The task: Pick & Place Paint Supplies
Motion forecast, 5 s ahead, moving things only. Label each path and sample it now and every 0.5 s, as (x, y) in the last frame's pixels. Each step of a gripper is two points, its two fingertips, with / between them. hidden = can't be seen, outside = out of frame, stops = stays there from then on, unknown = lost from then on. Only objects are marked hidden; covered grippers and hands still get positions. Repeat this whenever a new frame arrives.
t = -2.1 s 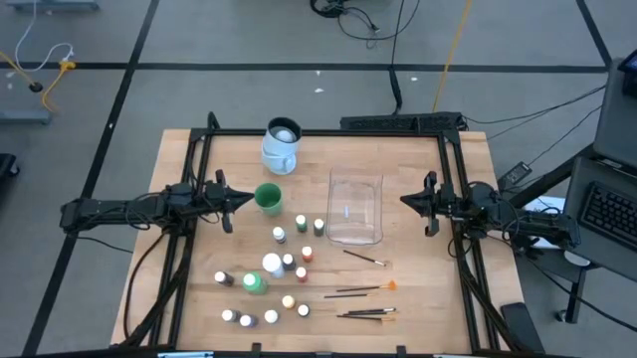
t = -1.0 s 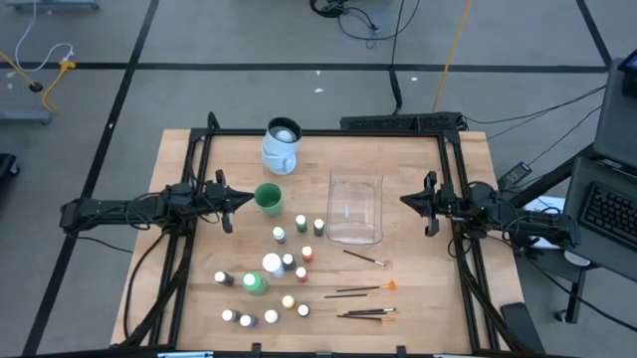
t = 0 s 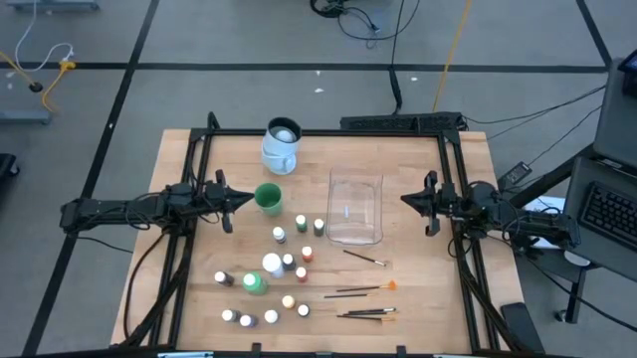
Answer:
robot's right gripper: (400, 199)/(400, 199) (403, 195)/(403, 195) (378, 192)/(378, 190) (333, 190)/(334, 181) (315, 223)/(314, 213) (308, 229)/(308, 214) (313, 225)/(315, 211) (314, 226)/(316, 212) (316, 229)/(317, 215) stops

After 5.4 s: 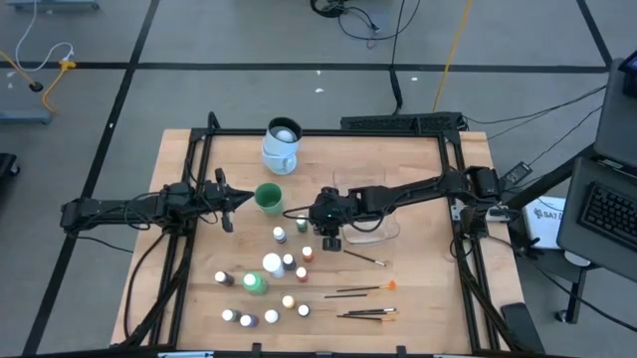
black paint bottle with white cap: hidden (336, 198) (347, 184) (345, 184) (344, 185) (344, 185) (344, 185) (345, 184) (350, 181) stops
robot's right gripper: (313, 226)/(313, 219) (337, 183)/(339, 175) (348, 183)/(351, 177) (342, 182)/(344, 177) (339, 182)/(345, 169) (371, 230)/(369, 211) (377, 248)/(375, 231) (371, 247)/(370, 238) (362, 238)/(362, 238) stops

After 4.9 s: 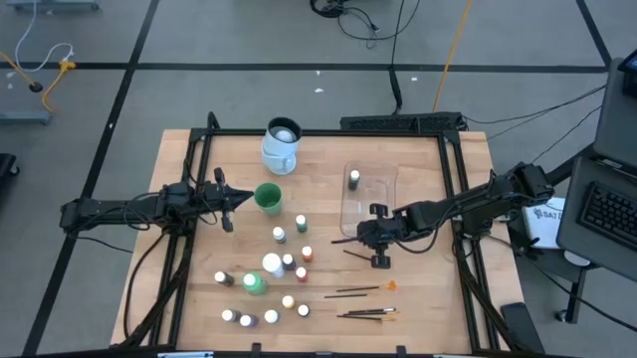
orange-red paint bottle with white cap: (308, 255) (308, 255) (308, 255) (308, 254) (307, 253) (306, 254) (305, 256) (308, 249) (328, 216) (357, 194) (367, 181)
robot's right gripper: (364, 241)/(364, 241) (355, 246)/(354, 237) (322, 245)/(320, 231) (304, 262)/(300, 249) (304, 254)/(302, 241) (305, 257)/(301, 245) (304, 259)/(301, 248) (302, 251)/(300, 245) (335, 201)/(336, 193) (365, 182)/(368, 176) (366, 177)/(369, 172)

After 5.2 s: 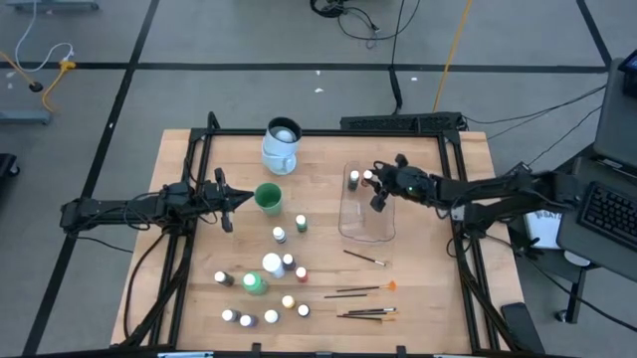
small green paint bottle with white cap: (302, 224) (302, 224) (302, 224) (302, 224) (302, 224) (302, 224) (302, 224) (302, 224) (307, 215) (346, 195) (371, 185)
robot's right gripper: (364, 176)/(367, 170) (362, 178)/(366, 171) (360, 169)/(366, 159) (329, 207)/(330, 194) (299, 231)/(298, 218) (295, 225)/(295, 210) (298, 227)/(298, 213) (298, 223)/(299, 211) (299, 216)/(299, 209) (354, 186)/(355, 178) (383, 182)/(386, 176)

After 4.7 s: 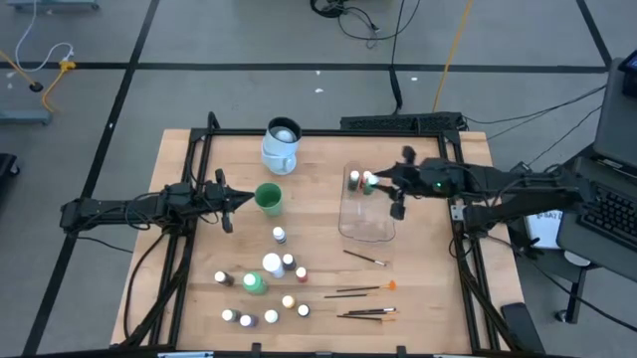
robot's right gripper: (372, 180)/(374, 173) (379, 185)/(382, 179) (373, 181)/(376, 176) (372, 180)/(375, 175) (374, 177)/(378, 171) (373, 177)/(377, 171) (369, 175)/(374, 168) (364, 176)/(371, 166) (366, 180)/(371, 168) (349, 234)/(347, 220) (309, 261)/(306, 246)

